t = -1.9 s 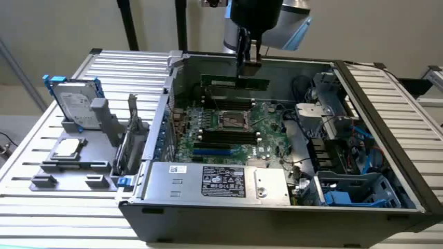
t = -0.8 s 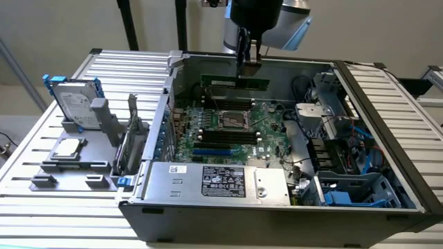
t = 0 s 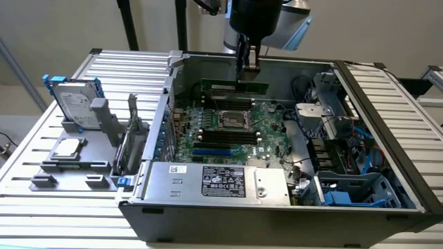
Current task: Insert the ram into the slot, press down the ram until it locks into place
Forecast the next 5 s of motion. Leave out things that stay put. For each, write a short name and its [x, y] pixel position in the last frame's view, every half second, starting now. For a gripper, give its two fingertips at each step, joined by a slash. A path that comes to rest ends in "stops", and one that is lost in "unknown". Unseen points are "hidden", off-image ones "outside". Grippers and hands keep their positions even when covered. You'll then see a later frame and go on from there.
green RAM stick: [235, 87] [234, 90] [234, 93] [232, 97] [232, 101] [232, 103] [232, 106] [232, 109] [232, 112] [232, 115] [232, 119]
gripper: [240, 87]/[241, 88] [240, 90]/[240, 91] [239, 93]/[239, 95] [238, 97]/[239, 98] [238, 100]/[238, 101] [237, 103]/[237, 104] [237, 106]/[237, 107] [237, 109]/[237, 111] [236, 112]/[237, 114] [236, 116]/[236, 117] [236, 119]/[236, 120]

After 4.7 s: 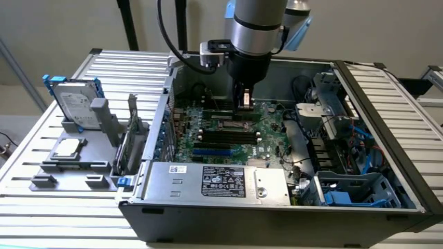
green RAM stick: [232, 117] [232, 120] [232, 123] [232, 127] [231, 129] [230, 131] stops
gripper: [236, 117]/[236, 118] [236, 120]/[237, 121] [236, 123]/[236, 125] [236, 127]/[236, 128] [235, 130]/[236, 131] [235, 132]/[235, 133] stops

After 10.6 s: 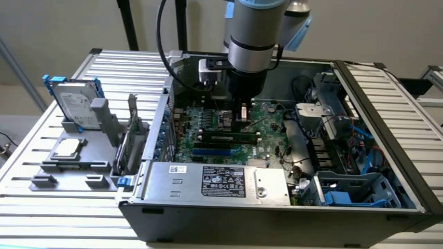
gripper: [235, 126]/[235, 130] [234, 127]/[234, 128] [234, 127]/[234, 128] [234, 127]/[234, 128] [234, 127]/[234, 128] [233, 129]/[233, 129] [232, 132]/[232, 132] [231, 134]/[231, 134] [231, 135]/[231, 135] [232, 130]/[232, 130] [232, 129]/[232, 129]

